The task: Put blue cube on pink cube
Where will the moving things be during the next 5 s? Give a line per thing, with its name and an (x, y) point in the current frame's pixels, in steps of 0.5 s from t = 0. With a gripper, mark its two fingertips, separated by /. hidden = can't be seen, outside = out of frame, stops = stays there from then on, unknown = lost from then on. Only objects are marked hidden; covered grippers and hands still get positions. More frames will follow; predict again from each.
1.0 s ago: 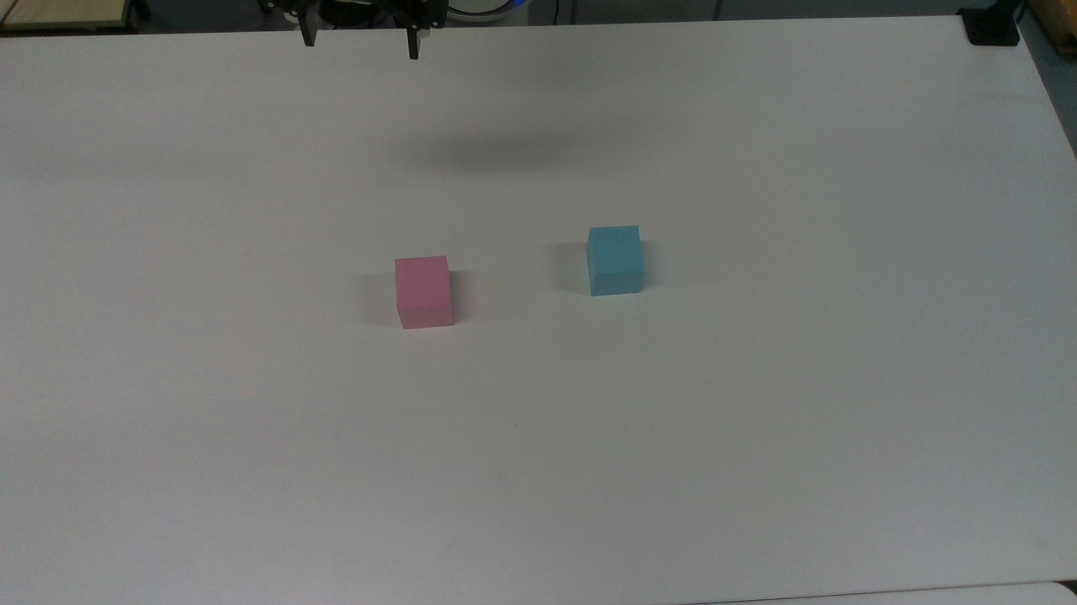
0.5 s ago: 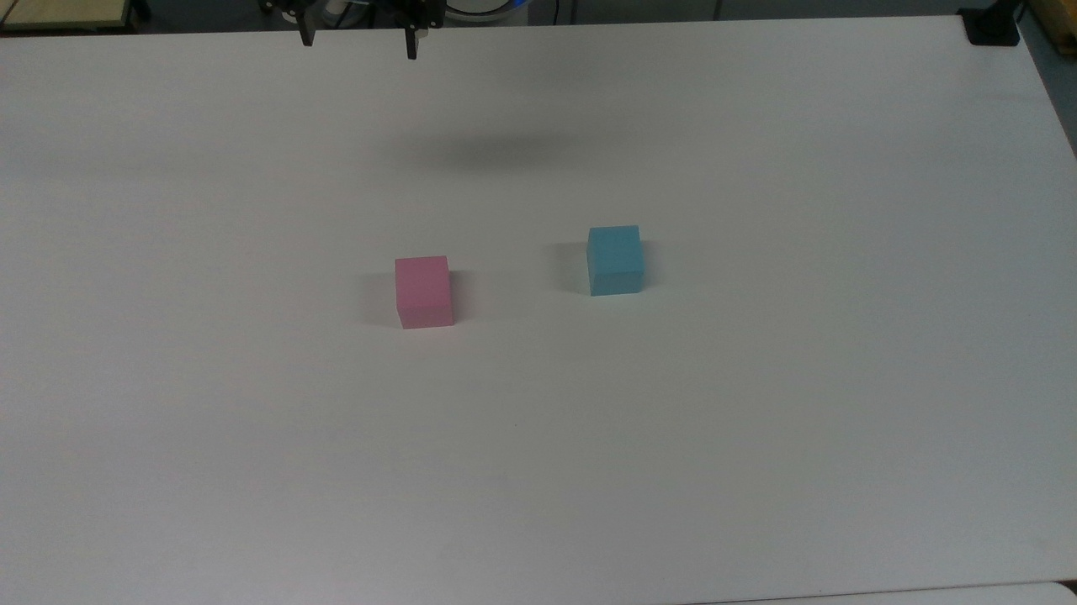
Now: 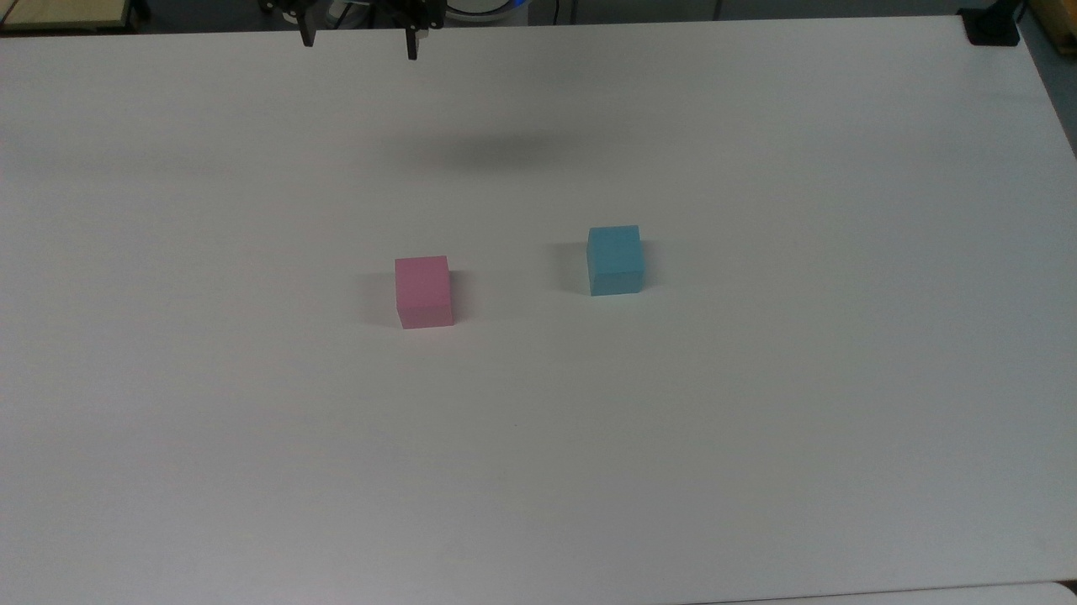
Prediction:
blue cube: (614, 261) (614, 261) (614, 261) (614, 261) (614, 261) (614, 261) (614, 261) (614, 262) (612, 200) (531, 161) (387, 153)
gripper: (316, 42)/(409, 54) (329, 48)/(422, 59) (373, 63)/(463, 67) (520, 90)/(610, 92) (590, 134)/(677, 133) (586, 232)/(662, 231) (584, 256)/(655, 254) (592, 267)/(635, 265) (585, 221)/(634, 220) (520, 139)/(574, 137) (359, 151)/(414, 148)

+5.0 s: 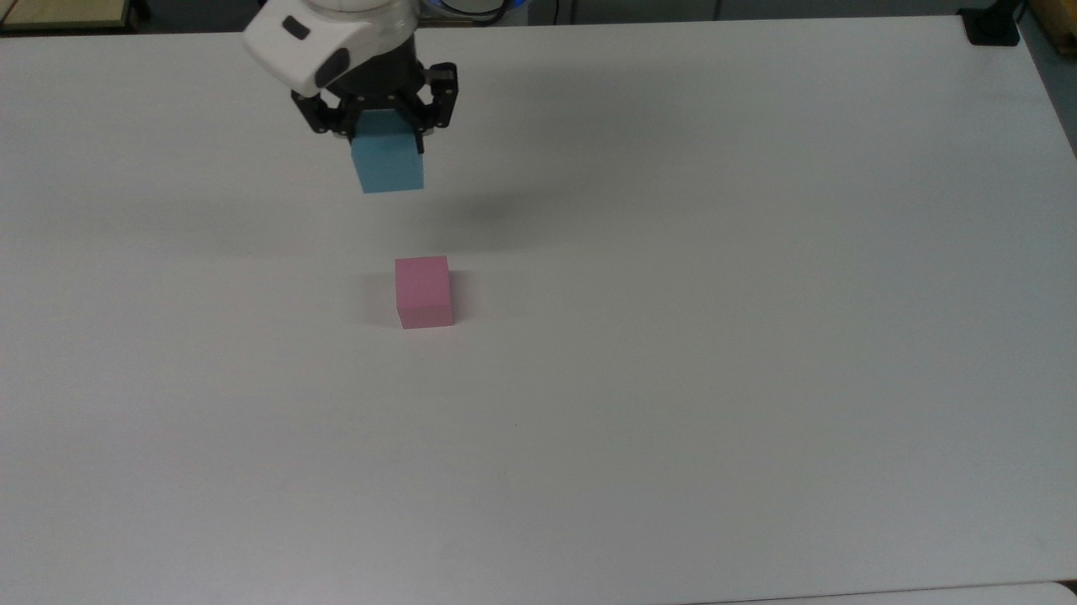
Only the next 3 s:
blue cube: (387, 150) (393, 233) (399, 261) stops
gripper: (363, 149)/(419, 147) (369, 233)/(422, 233) (375, 262)/(425, 262) (365, 271)/(442, 271) (362, 223)/(446, 224) (364, 84)/(457, 86) (382, 26)/(477, 25)

